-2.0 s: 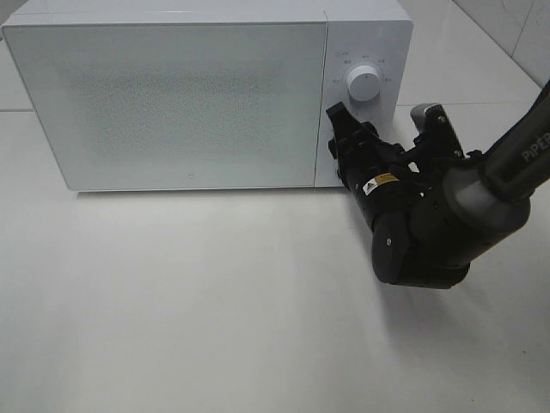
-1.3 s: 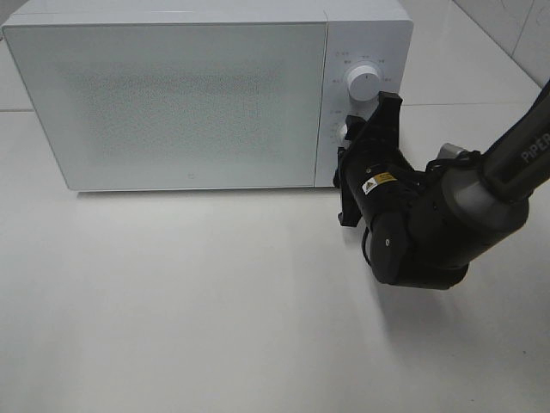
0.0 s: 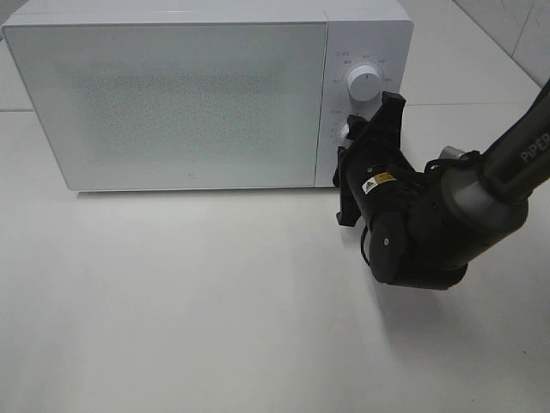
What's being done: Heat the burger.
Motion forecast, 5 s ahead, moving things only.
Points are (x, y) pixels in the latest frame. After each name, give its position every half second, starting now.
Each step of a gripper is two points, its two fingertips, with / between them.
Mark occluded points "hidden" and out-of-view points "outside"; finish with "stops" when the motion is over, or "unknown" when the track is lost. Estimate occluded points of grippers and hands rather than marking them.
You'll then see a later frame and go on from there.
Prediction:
black robot gripper: (357, 123)/(351, 150) (356, 123)/(351, 150) (361, 122)/(353, 163) (366, 119)/(357, 175) (354, 142)/(367, 166) (336, 192)/(374, 167) (356, 231)/(400, 193) (436, 249)/(493, 194) outside outside outside

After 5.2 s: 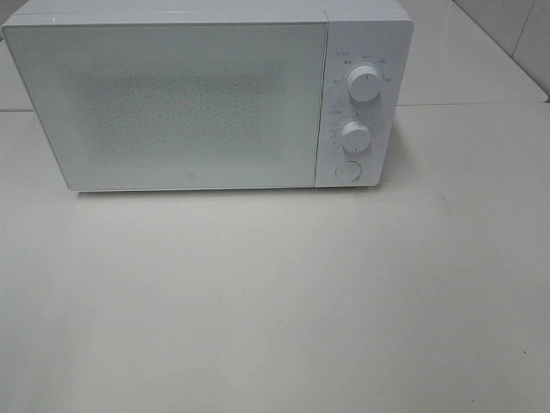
black robot gripper: outside outside outside (525, 83)/(530, 64) (472, 96)/(477, 79) (416, 136)/(420, 108) (363, 175)/(380, 133) (340, 205)/(357, 165) (360, 186)/(366, 162) (377, 185)/(379, 193) (372, 184)/(373, 195)

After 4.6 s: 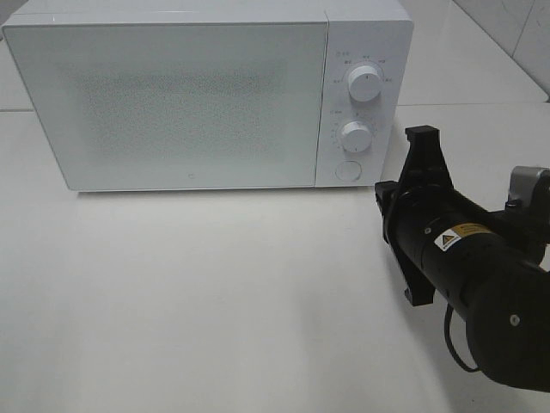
white microwave door: (177, 106) (177, 106) (177, 106) (177, 106) (177, 106) (177, 106) (177, 106) (177, 109) (168, 134) (115, 178) (62, 203)
black robot gripper: (379, 186)/(381, 198) (370, 184)/(372, 195) (361, 179)/(362, 188) (353, 174)/(354, 182) (348, 168)/(348, 177) (347, 168)/(347, 176) (345, 167)/(345, 175) (344, 167)/(344, 175) (342, 167)/(342, 175) (342, 166)/(342, 174) (341, 161)/(341, 169)

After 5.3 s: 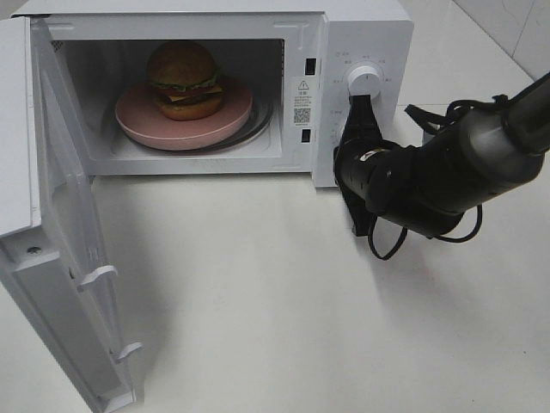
black robot gripper: (339, 152)/(339, 161) (333, 165)/(336, 172) (330, 186)/(335, 191) (331, 220)/(336, 224) (337, 243)/(344, 246) (344, 237)/(351, 247) (350, 207)/(350, 241) (347, 179)/(343, 230) (310, 156)/(307, 202) (271, 133)/(271, 174) (241, 121)/(243, 160)

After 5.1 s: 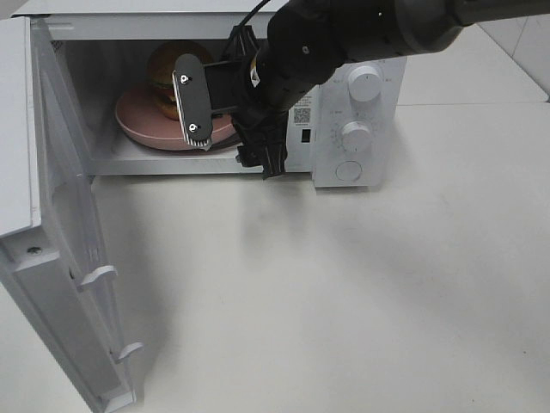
pink plate: (184, 114) (184, 114) (184, 114) (184, 114) (188, 114) (193, 114) (196, 115) (197, 115) (198, 123) (204, 134) (212, 144)
burger: (184, 80) (184, 80) (184, 80) (184, 80) (189, 80) (194, 79) (198, 79) (200, 78) (200, 83) (205, 94) (210, 100)
black robot gripper: (236, 119)/(238, 158) (209, 123)/(211, 163) (202, 128)/(203, 166) (196, 133)/(195, 169) (198, 135)/(197, 162) (200, 137)/(200, 155) (203, 138)/(203, 151) (206, 139)/(206, 151) (212, 146)/(212, 159) (225, 159)/(225, 172) (247, 171)/(247, 184)

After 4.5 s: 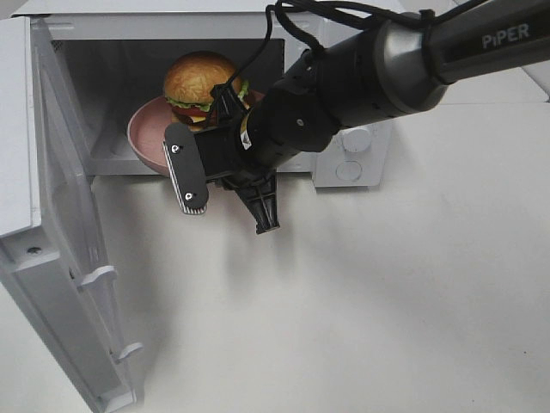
pink plate: (204, 134) (212, 144) (246, 151) (286, 157) (335, 170) (415, 181) (464, 177) hidden hidden hidden hidden
burger: (205, 94) (210, 100) (243, 103) (284, 105) (336, 114) (419, 125) (471, 124) hidden hidden hidden hidden
black robot gripper: (225, 159)/(225, 172) (247, 171)/(247, 184) (290, 179)/(290, 192) (339, 191)/(337, 206) (388, 215)/(382, 231) (466, 226)/(458, 243) (512, 219)/(505, 237) outside outside outside outside

